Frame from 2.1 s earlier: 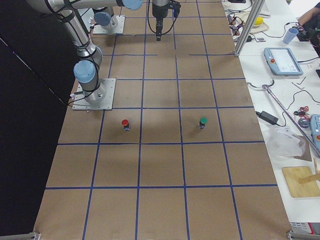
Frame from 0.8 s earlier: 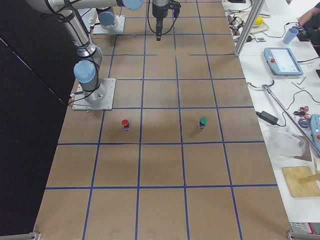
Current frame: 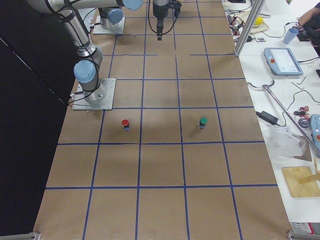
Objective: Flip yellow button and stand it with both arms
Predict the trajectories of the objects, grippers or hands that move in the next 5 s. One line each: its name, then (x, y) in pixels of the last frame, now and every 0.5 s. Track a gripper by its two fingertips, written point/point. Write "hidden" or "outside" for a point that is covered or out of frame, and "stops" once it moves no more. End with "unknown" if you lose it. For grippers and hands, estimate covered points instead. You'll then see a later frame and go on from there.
robot's left gripper: outside/(168, 1) (167, 3)/(167, 7) (165, 6)/(165, 11) (165, 6)/(165, 10) (166, 6)/(166, 10) (166, 7)/(166, 10) (165, 7)/(165, 11) (165, 8)/(165, 10) (169, 5)/(169, 7) (171, 4)/(171, 5) (170, 6)/(169, 4)
robot's right gripper: (161, 30)/(160, 40) (162, 30)/(160, 40) (167, 22)/(160, 33) (171, 15)/(161, 25) (172, 12)/(161, 22) (171, 13)/(160, 23) (171, 13)/(160, 23) (171, 13)/(160, 23) (171, 13)/(160, 23) (172, 13)/(161, 23) (176, 7)/(164, 17)

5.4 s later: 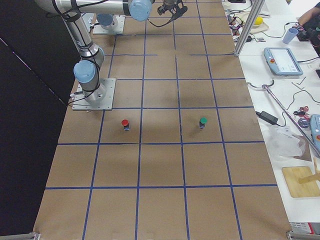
yellow push button: hidden hidden hidden hidden hidden hidden hidden hidden hidden (176, 37) (174, 61)
robot's left gripper: (170, 2)/outside outside outside outside outside outside outside outside (166, 6)/outside (169, 2)/(170, 2) outside
robot's right gripper: (177, 3)/(164, 13) (177, 0)/(164, 8) outside/(165, 2) outside/(165, 1) outside/(165, 0) outside outside (178, 3)/(172, 7) (182, 20)/(177, 25) (180, 36)/(175, 42) (174, 66)/(170, 70)

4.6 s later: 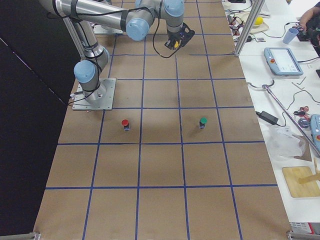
yellow push button: (174, 45) (173, 68) (172, 92) (171, 112) (169, 118) (169, 120) (169, 120) stops
robot's left gripper: outside/(171, 1) outside outside outside stops
robot's right gripper: (177, 45)/(173, 49) (174, 75)/(169, 79) (173, 100)/(167, 103) (173, 116)/(168, 118) (171, 120)/(165, 121) (171, 122)/(165, 123) (171, 123)/(165, 124) (171, 123)/(165, 124) (171, 123)/(165, 124) (172, 122)/(163, 124) (175, 118)/(161, 121)

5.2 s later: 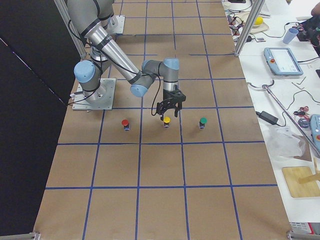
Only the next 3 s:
robot's right gripper: (177, 114)/(164, 117) (180, 90)/(169, 95) (171, 54)/(163, 63) (167, 38)/(163, 48) (165, 38)/(163, 47) (164, 35)/(163, 45) (165, 34)/(163, 44)

